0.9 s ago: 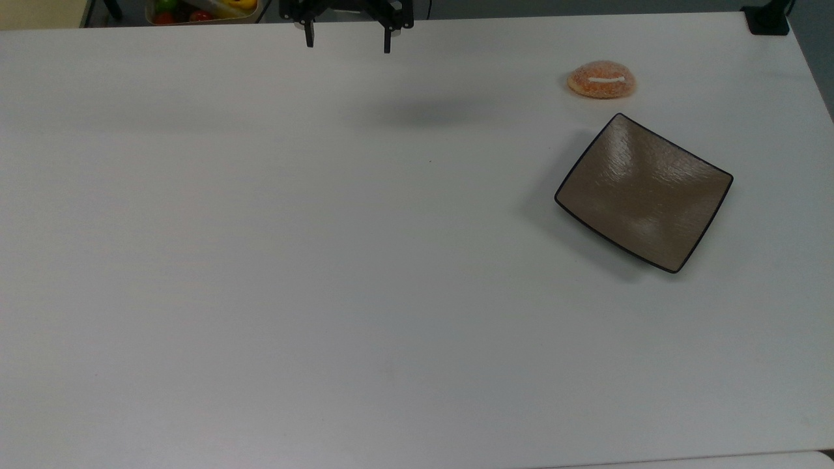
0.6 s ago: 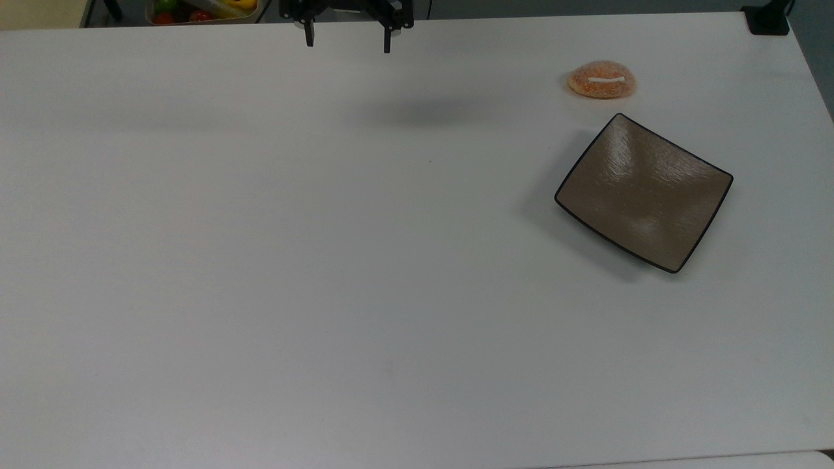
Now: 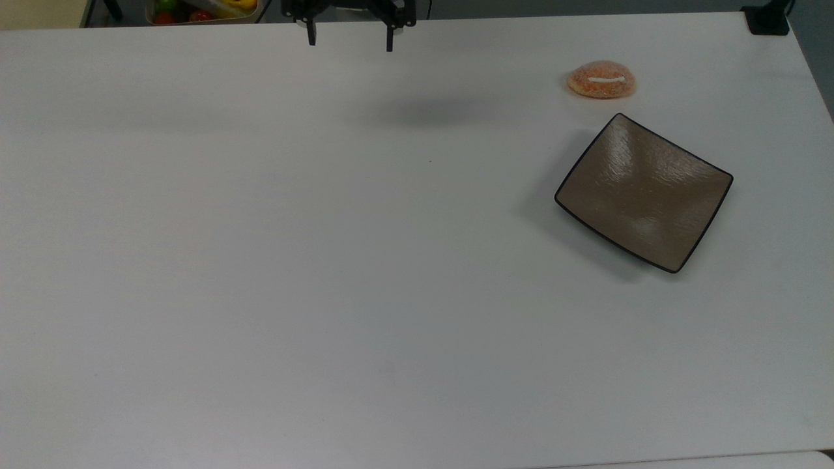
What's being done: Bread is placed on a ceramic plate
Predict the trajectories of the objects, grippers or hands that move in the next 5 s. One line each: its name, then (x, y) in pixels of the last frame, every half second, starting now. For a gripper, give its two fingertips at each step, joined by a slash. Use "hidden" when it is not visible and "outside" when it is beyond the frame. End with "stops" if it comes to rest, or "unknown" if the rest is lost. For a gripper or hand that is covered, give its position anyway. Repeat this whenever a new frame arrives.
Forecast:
oval bread roll: (602, 79) (602, 79) (602, 79) (602, 79) (602, 79) (602, 79) (602, 78) (604, 78) (640, 75) (671, 83) (656, 130)
gripper: (320, 42)/(389, 47) (438, 36)/(503, 29) (539, 20)/outside (568, 49)/(593, 12) (590, 61)/(602, 21) (596, 81)/(601, 42) (594, 93)/(597, 58) (594, 87)/(595, 72) (624, 81)/(627, 72) (654, 83)/(663, 75) (637, 124)/(652, 117)

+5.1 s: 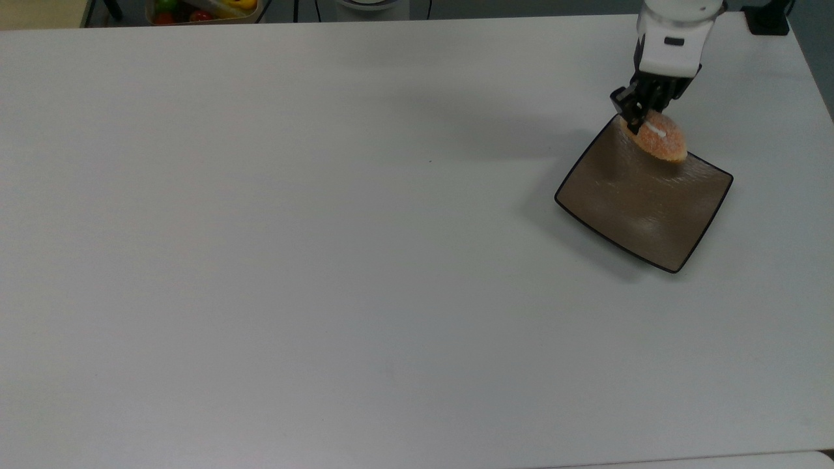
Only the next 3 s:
oval bread roll: (654, 135) (634, 171) (637, 173) (654, 175) stops
gripper: (636, 129)/(651, 121) (623, 141)/(667, 118) (621, 141)/(668, 117) (558, 84)/(611, 71) (454, 48)/(519, 50) (350, 35)/(420, 41) (341, 42)/(409, 45)

